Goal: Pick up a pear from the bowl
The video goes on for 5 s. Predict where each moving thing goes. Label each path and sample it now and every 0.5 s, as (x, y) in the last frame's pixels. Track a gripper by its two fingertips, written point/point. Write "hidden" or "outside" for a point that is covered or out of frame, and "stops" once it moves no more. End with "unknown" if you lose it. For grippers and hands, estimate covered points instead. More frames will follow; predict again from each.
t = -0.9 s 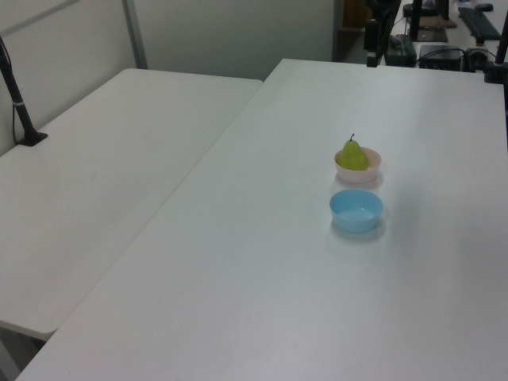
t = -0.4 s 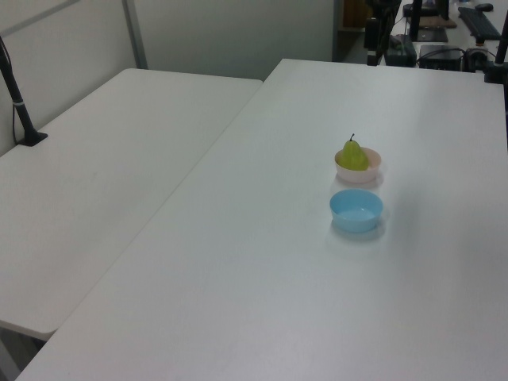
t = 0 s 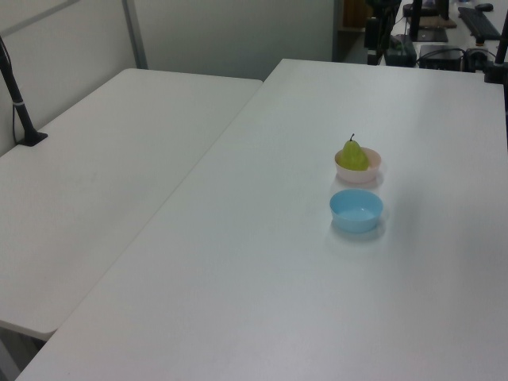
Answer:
green pear: (352, 158) (352, 158) (352, 158) (352, 158) (352, 158) (352, 158) (352, 158) (352, 158) (352, 159) (352, 159) (358, 143)
gripper: (384, 49)/(373, 65) (385, 47)/(374, 62) (388, 48)/(379, 63) (386, 72)/(380, 88) (374, 103)/(368, 120) (367, 131)/(363, 149) (360, 147)/(357, 164) (359, 151)/(356, 167) (356, 156)/(354, 171) (356, 156)/(354, 170) (363, 140)/(361, 154)

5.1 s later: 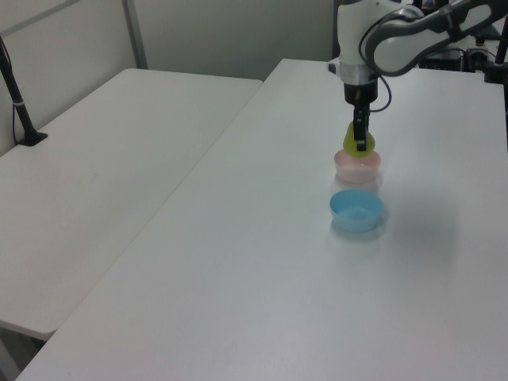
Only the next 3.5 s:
green pear: (359, 141) (363, 101) (377, 82) (373, 103) (368, 116) (367, 121) stops
gripper: (363, 136)/(362, 150) (369, 98)/(365, 111) (383, 79)/(379, 90) (379, 98)/(374, 109) (372, 117)/(368, 128) (372, 117)/(366, 130) (374, 96)/(368, 111) (368, 79)/(360, 96)

